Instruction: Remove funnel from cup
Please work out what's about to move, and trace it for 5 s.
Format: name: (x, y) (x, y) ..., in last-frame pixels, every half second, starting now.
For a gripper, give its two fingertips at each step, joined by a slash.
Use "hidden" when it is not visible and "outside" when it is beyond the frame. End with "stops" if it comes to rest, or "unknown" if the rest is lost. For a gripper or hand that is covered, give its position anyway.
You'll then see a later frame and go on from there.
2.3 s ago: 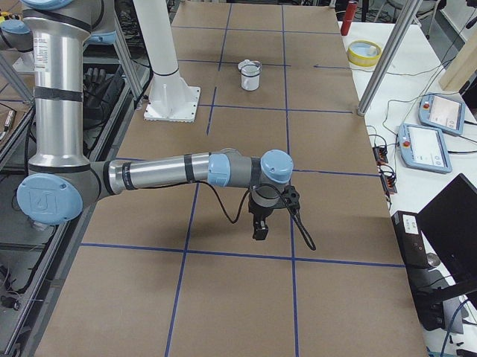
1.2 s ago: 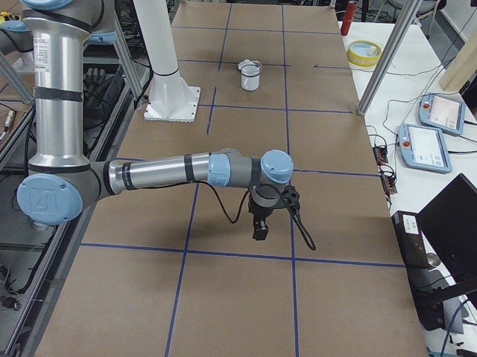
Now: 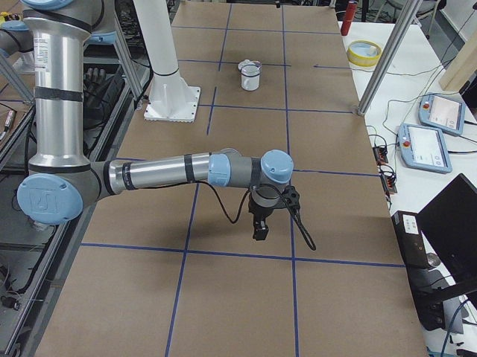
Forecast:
clear funnel: (252, 68) (252, 68) (252, 68) (252, 68) (252, 68) (254, 57) (262, 52) (282, 63) (303, 75) (312, 81) (312, 83)
left gripper: (278, 7)/(278, 4) (269, 35)/(269, 31) (259, 63)/(259, 58) (255, 74)/(255, 70) (254, 73)/(254, 71) (256, 58)/(256, 56) (264, 50)/(264, 47) (285, 59)/(286, 57) (306, 69)/(307, 67) (313, 72)/(317, 69) (309, 69)/(317, 67)

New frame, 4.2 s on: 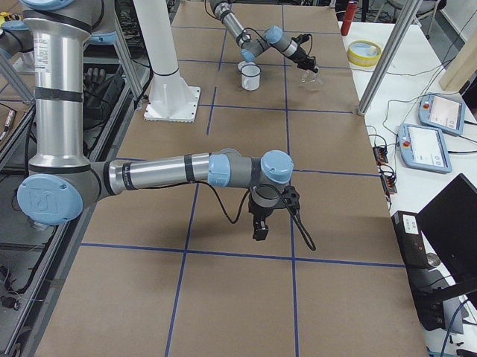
left gripper: (315, 73)/(317, 71) (312, 71)/(317, 68) (308, 68)/(317, 66) (290, 61)/(297, 58) (269, 53)/(271, 49) (254, 52)/(254, 48) (249, 61)/(249, 57) (248, 63)/(248, 60) (247, 62)/(247, 59) (246, 58)/(246, 55) (247, 56)/(247, 53)

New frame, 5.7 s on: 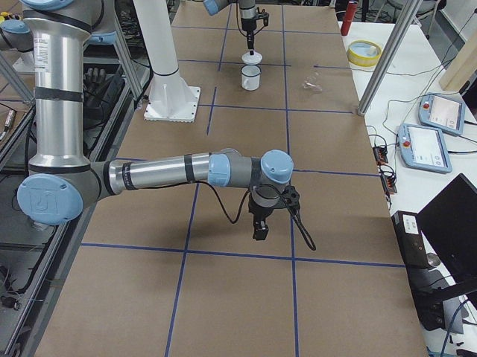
white lid with knob: (252, 57) (255, 64) (253, 66) stops
left gripper: (252, 55)/(252, 52) (255, 62)/(255, 59) (253, 64)/(253, 61) (250, 66)/(250, 63) (250, 67)/(250, 63) (250, 67)/(250, 63) (250, 66)/(250, 63) (256, 53)/(256, 49) (267, 25)/(267, 22) outside outside

